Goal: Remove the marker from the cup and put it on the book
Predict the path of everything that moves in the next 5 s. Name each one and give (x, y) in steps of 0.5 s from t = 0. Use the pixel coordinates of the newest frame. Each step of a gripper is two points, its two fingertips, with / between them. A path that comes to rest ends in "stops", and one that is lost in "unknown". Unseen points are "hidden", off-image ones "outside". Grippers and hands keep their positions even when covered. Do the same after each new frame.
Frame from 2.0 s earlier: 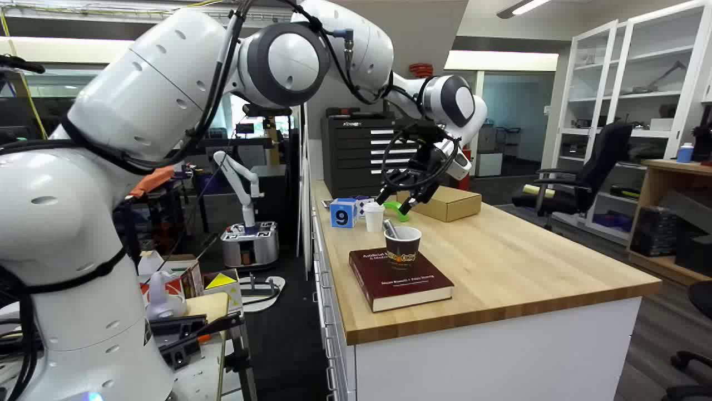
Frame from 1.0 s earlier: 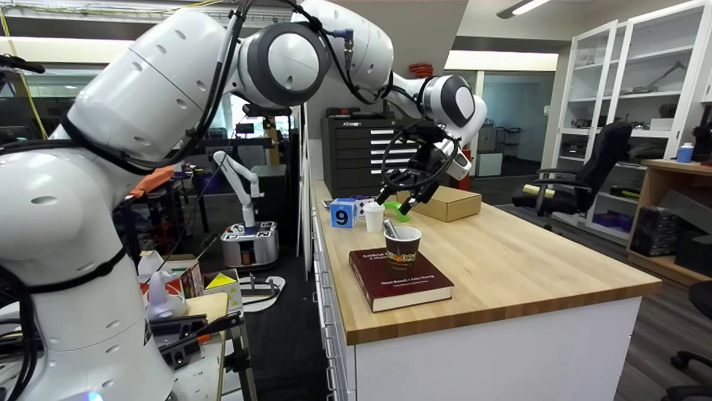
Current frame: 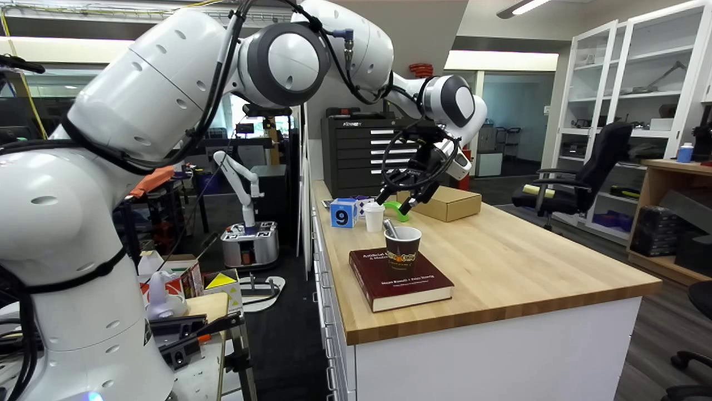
grey marker with black cap: (397, 242) (397, 242) (397, 242) (397, 242) (397, 242) (397, 242) (397, 242) (398, 241) (400, 241) (404, 231) (401, 209)
gripper: (401, 213)/(379, 205) (400, 210)/(378, 202) (394, 206)/(375, 198) (392, 216)/(375, 209) (395, 220)/(378, 213) (395, 227)/(379, 218) (391, 232)/(378, 223) (387, 229)/(382, 225) (387, 229)/(384, 226) (389, 219)/(385, 216) (384, 195)/(380, 193)

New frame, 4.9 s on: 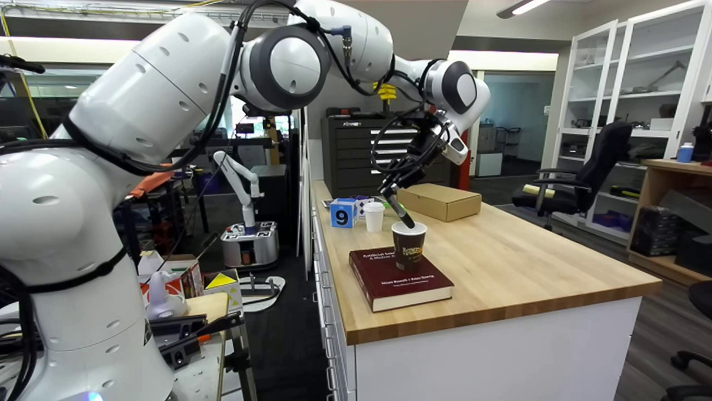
grey marker with black cap: (400, 212) (403, 195) (409, 208) (416, 223) (421, 242) (413, 259) (403, 271) (391, 274) (395, 275) (400, 275) (402, 277)
gripper: (384, 198)/(380, 196) (385, 181)/(382, 180) (394, 179)/(391, 178) (400, 201)/(397, 200) (401, 230)/(398, 227) (395, 254)/(392, 250) (375, 270)/(373, 265) (364, 273)/(361, 269) (368, 275)/(365, 271) (373, 276)/(370, 272) (378, 276)/(375, 271)

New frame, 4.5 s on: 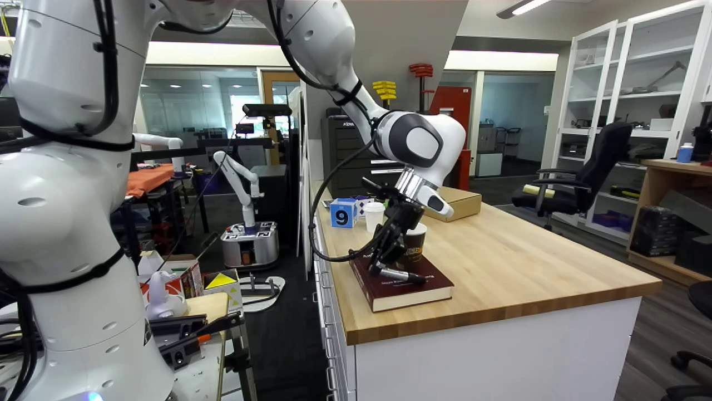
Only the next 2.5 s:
gripper: (373, 276)/(370, 272) (378, 276)/(375, 271) (385, 276)/(378, 268) (392, 274)/(379, 258) (394, 267)/(380, 252) (396, 248)/(382, 235)

